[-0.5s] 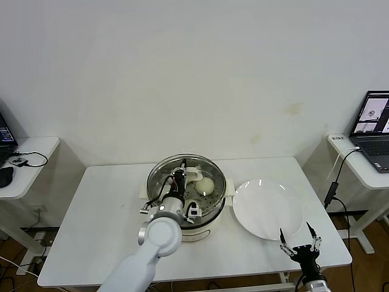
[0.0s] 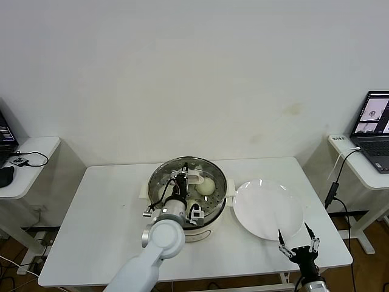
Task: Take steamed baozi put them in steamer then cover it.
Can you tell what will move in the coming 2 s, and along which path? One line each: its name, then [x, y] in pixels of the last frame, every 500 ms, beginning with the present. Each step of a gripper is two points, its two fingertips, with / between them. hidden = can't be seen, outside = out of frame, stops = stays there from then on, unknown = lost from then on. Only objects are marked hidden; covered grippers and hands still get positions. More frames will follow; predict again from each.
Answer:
robot's left gripper: [187, 163]/[187, 165] [186, 159]/[187, 168] [176, 159]/[181, 178] [154, 173]/[174, 189] [98, 216]/[129, 217]
robot's right gripper: [305, 223]/[280, 229] [303, 224]/[278, 230] [302, 224]/[278, 231] [302, 224]/[277, 230] [293, 231]/[269, 238]

